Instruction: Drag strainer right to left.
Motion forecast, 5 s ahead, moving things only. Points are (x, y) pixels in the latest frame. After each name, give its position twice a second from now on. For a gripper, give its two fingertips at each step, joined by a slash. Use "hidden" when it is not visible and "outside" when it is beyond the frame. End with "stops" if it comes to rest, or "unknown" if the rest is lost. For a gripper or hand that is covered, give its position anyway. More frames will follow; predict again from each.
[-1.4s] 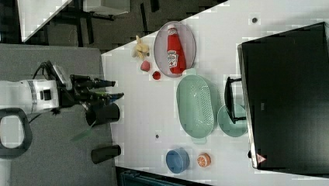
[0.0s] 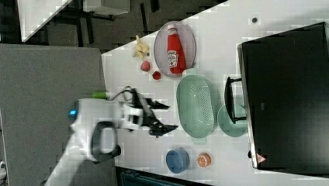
green oval strainer: (197, 106) (197, 106) (195, 106) (187, 105) (179, 106) (170, 111) (159, 112) (152, 111) (146, 110) (138, 112) (135, 113)
robot gripper: (169, 107)/(178, 126) (179, 100)/(185, 119) (184, 94)/(188, 114) (176, 96)/(181, 115) (169, 98)/(173, 117) (164, 104)/(165, 122) (157, 102)/(158, 120) (152, 101)/(153, 119) (147, 102)/(148, 118) (138, 103)/(138, 120) (130, 108)/(130, 125)

